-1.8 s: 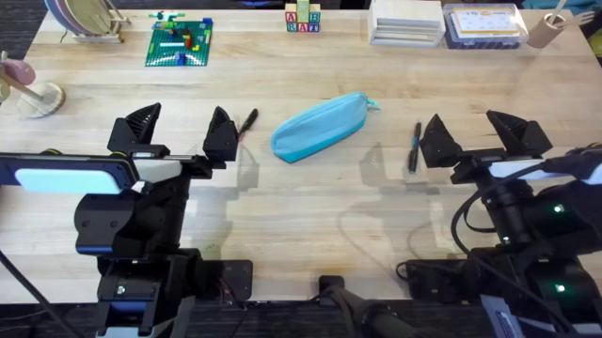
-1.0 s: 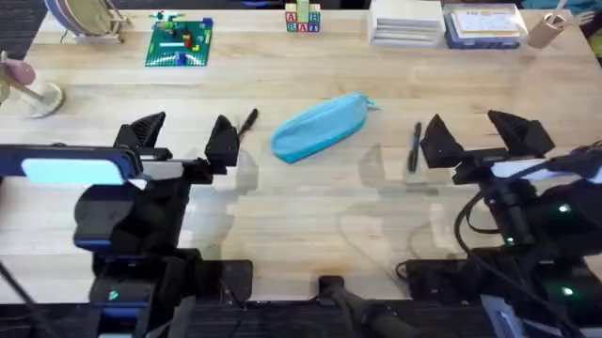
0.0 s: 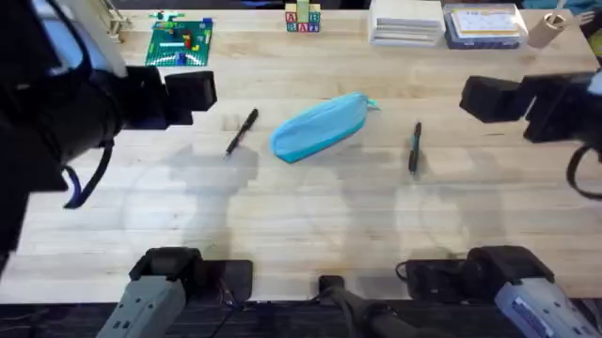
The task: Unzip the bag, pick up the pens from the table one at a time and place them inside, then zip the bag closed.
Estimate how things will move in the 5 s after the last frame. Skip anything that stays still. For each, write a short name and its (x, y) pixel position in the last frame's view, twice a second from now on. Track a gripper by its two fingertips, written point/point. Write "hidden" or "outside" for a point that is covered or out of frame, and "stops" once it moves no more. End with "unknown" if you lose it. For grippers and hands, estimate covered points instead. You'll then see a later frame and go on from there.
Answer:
robot's left gripper: (131, 82)/(195, 81) (156, 93)/(212, 93) (210, 94)/(252, 118) (243, 93)/(271, 124) (255, 104)/(273, 144) (261, 109)/(275, 152) (272, 112)/(282, 148) (274, 121)/(283, 152) (275, 116)/(284, 148) (278, 125)/(281, 137) (279, 131)/(279, 131)
robot's right gripper: (472, 79)/(536, 76) (448, 84)/(502, 82) stops

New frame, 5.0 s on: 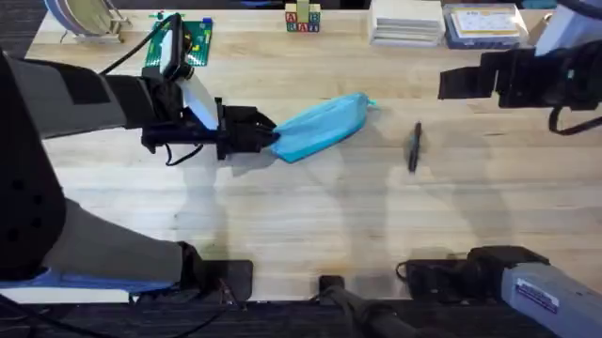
robot's right gripper: (447, 88)/(501, 86) (422, 99)/(463, 73) (411, 101)/(446, 76) (400, 105)/(423, 69) (403, 111)/(412, 76) (401, 98)/(403, 57) (391, 109)/(391, 73) (384, 111)/(384, 77) (377, 111)/(376, 79) (372, 116)/(370, 86) (368, 117)/(366, 87)

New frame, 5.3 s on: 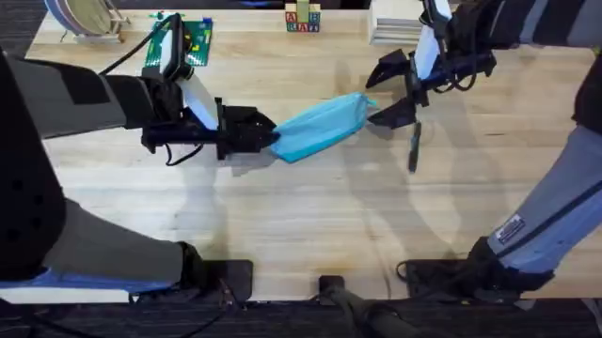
robot's right gripper: (368, 117)/(366, 87) (368, 114)/(366, 91) (368, 109)/(367, 95) (368, 103)/(368, 103) (368, 105)/(368, 105) (372, 92)/(372, 92) (368, 83)/(368, 83) (356, 80)/(356, 80) (329, 93)/(329, 93) (309, 109)/(309, 108) (289, 116)/(289, 116)

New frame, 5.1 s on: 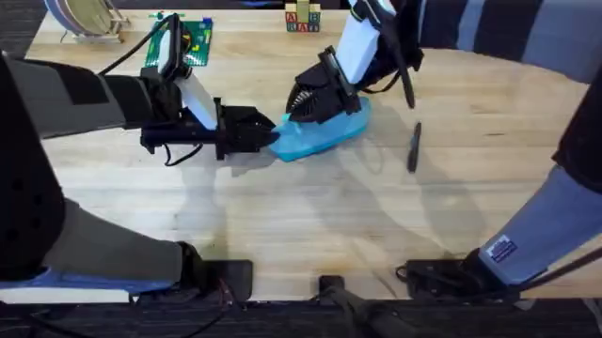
robot's left gripper: (279, 131)/(279, 131) (279, 131)/(279, 131) (279, 131)/(279, 131) (279, 130)/(279, 130) (275, 116)/(284, 147) (275, 115)/(284, 147) (271, 103)/(281, 134) (246, 87)/(258, 115) (222, 93)/(242, 113) (220, 94)/(241, 113) (214, 87)/(242, 101)
robot's right gripper: (285, 116)/(285, 116) (280, 117)/(280, 117) (276, 123)/(276, 123) (279, 150)/(257, 107) (287, 140)/(266, 96) (316, 89)/(305, 39) (346, 66)/(345, 19) (372, 71)/(382, 16) (376, 74)/(387, 19) (380, 53)/(383, 38) (382, 48)/(382, 48)

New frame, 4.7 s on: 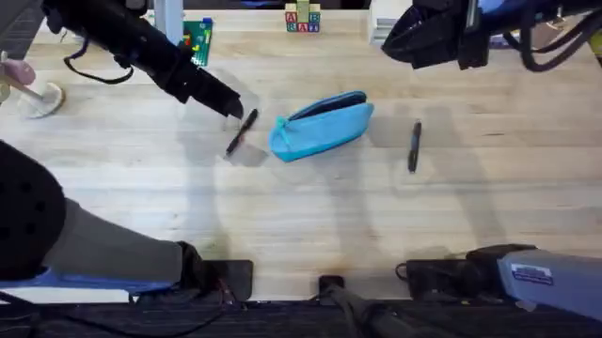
robot's left gripper: (220, 95)/(244, 110) (199, 76)/(236, 97) (178, 89)/(229, 114) (181, 95)/(231, 118) (185, 99)/(233, 119) stops
robot's right gripper: (382, 46)/(382, 46) (382, 52)/(382, 52) (380, 63)/(380, 63) (368, 85)/(368, 85) (359, 93)/(359, 93) (344, 106)/(344, 106) (343, 109)/(343, 109) (351, 128)/(336, 89) (357, 134)/(341, 94) (372, 116)/(376, 69) (400, 117)/(444, 102)

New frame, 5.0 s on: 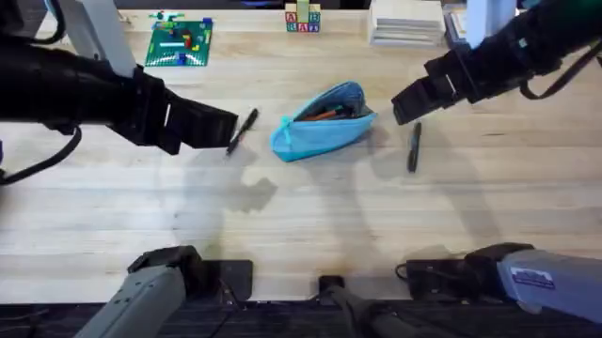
black pen with blue band: (415, 147) (415, 147) (415, 147) (415, 147) (415, 147) (419, 147) (417, 117) (416, 86) (414, 55) (386, 69) (356, 88)
robot's right gripper: (400, 117)/(444, 102) (397, 106)/(446, 107) (422, 108)/(477, 119) (414, 126)/(458, 143) (406, 138)/(446, 155) (421, 146)/(422, 146) (444, 88)/(445, 88) (467, 48)/(467, 48) (424, 52)/(424, 52) (383, 72)/(383, 72) (344, 102)/(344, 101)

